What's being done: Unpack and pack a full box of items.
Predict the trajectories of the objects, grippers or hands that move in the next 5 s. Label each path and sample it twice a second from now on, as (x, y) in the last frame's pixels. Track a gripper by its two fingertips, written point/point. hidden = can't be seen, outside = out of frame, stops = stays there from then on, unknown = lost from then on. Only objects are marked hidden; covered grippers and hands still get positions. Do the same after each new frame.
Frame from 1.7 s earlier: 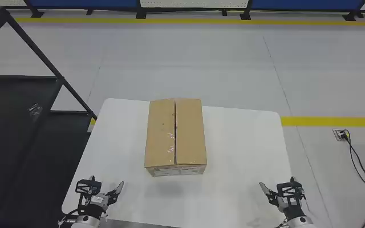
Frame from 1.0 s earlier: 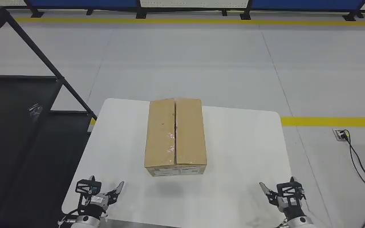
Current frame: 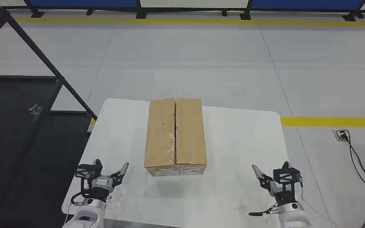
brown cardboard box: (176, 137) (176, 137) (176, 137) (177, 138) (181, 138) (182, 138) (184, 138) (185, 138) (186, 137) (188, 136) (189, 135)
robot's left gripper: (94, 161)/(128, 163) (106, 152)/(137, 152) (113, 152)/(144, 154) (120, 150)/(151, 154) (127, 149)/(158, 156) (133, 150)/(163, 161) (137, 152)/(167, 165) (145, 149)/(174, 164) (147, 150)/(176, 166) (152, 148)/(181, 166) (162, 146)/(188, 167)
robot's right gripper: (250, 167)/(287, 163) (248, 157)/(283, 158) (243, 158)/(276, 157) (243, 161)/(277, 160) (240, 162)/(274, 160) (241, 164)/(275, 160) (242, 165)/(276, 161) (245, 168)/(279, 164) (245, 168)/(279, 164) (244, 168)/(279, 164) (247, 167)/(282, 165)

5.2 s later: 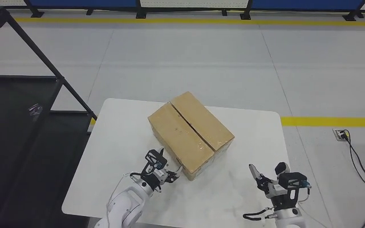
brown cardboard box: (190, 135) (191, 134) (192, 133) (194, 132) (197, 131) (197, 131) (197, 131) (197, 131) (197, 131) (188, 130) (184, 130)
robot's left gripper: (159, 147)/(186, 168) (158, 147)/(184, 168) (165, 144)/(191, 165) (174, 143)/(199, 166) (165, 140)/(192, 161) (118, 142)/(149, 151) (112, 132)/(142, 135) (110, 132)/(139, 133) (107, 132)/(136, 131) (100, 134)/(129, 130) (101, 128)/(129, 126)
robot's right gripper: (248, 166)/(282, 164) (246, 164)/(281, 161) (250, 165)/(284, 163) (252, 166)/(286, 164) (251, 165)/(286, 163) (243, 165)/(278, 160) (234, 146)/(262, 148) (234, 124)/(255, 137) (236, 109)/(247, 128) (225, 103)/(235, 121) (226, 102)/(236, 120)

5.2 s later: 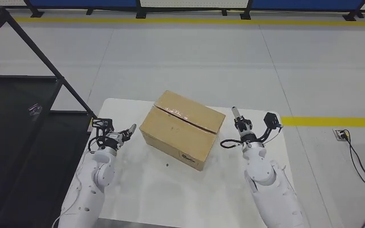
brown cardboard box: (182, 129) (185, 130) (187, 131) (189, 132) (190, 132) (190, 132) (190, 134) (190, 135) stops
robot's left gripper: (108, 123)/(136, 125) (120, 119)/(146, 127) (126, 123)/(151, 136) (132, 127)/(156, 143) (127, 126)/(153, 140) (120, 126)/(145, 134) (121, 121)/(145, 130) (132, 127)/(152, 147) (139, 140)/(158, 163) stops
robot's right gripper: (233, 107)/(244, 122) (236, 118)/(246, 128) (235, 121)/(243, 128) (233, 124)/(242, 129) (234, 117)/(237, 125) (234, 123)/(229, 125) (241, 146)/(229, 135) (227, 187)/(224, 160) (224, 159)/(223, 149) (231, 132)/(229, 137) (222, 109)/(221, 131)

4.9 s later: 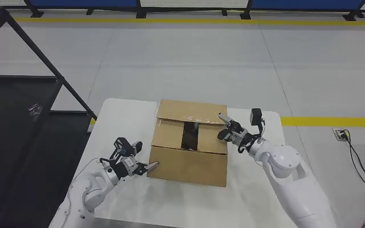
robot's left gripper: (138, 141)/(158, 163) (140, 142)/(160, 165) (142, 142)/(162, 165) (143, 140)/(163, 162) (143, 143)/(163, 166) (131, 138)/(155, 156) (114, 132)/(139, 141) (110, 133)/(135, 140) (107, 133)/(133, 137) (119, 136)/(146, 144) (121, 135)/(148, 146)
robot's right gripper: (220, 113)/(220, 133) (224, 89)/(220, 113) (217, 72)/(217, 95) (219, 70)/(218, 95) (220, 66)/(220, 92) (235, 65)/(230, 91) (241, 75)/(233, 100) (232, 76)/(224, 102) (226, 77)/(219, 102) (246, 72)/(233, 96) (250, 69)/(235, 93)

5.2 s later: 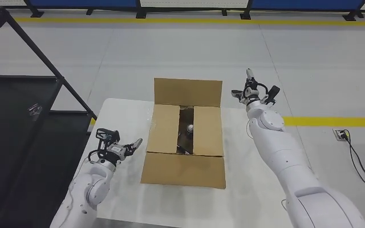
robot's left gripper: (114, 132)/(142, 140) (122, 127)/(149, 136) (126, 122)/(153, 129) (115, 119)/(144, 121) (121, 121)/(149, 126) (122, 121)/(150, 124) (111, 116)/(140, 115) (106, 112)/(137, 110) (96, 117)/(129, 114) (92, 126)/(125, 123) (87, 133)/(120, 128)

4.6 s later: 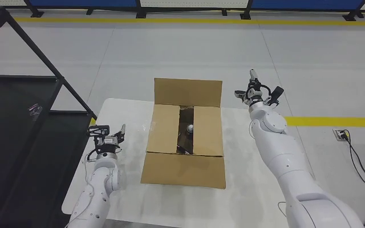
robot's left gripper: (92, 127)/(125, 125) (85, 134)/(118, 128) (80, 138)/(111, 127) (76, 141)/(108, 129) (68, 149)/(99, 135) (58, 156)/(88, 137) (64, 135)/(96, 122) (91, 130)/(125, 135) (98, 131)/(130, 138) (97, 131)/(126, 139) (104, 133)/(129, 145)
robot's right gripper: (254, 68)/(238, 92) (254, 68)/(238, 92) (253, 68)/(238, 92) (252, 68)/(237, 91) (250, 67)/(236, 91) (249, 67)/(235, 91) (246, 65)/(233, 91) (233, 65)/(219, 89) (217, 74)/(206, 97) (175, 111)/(183, 130) (167, 115)/(181, 134)

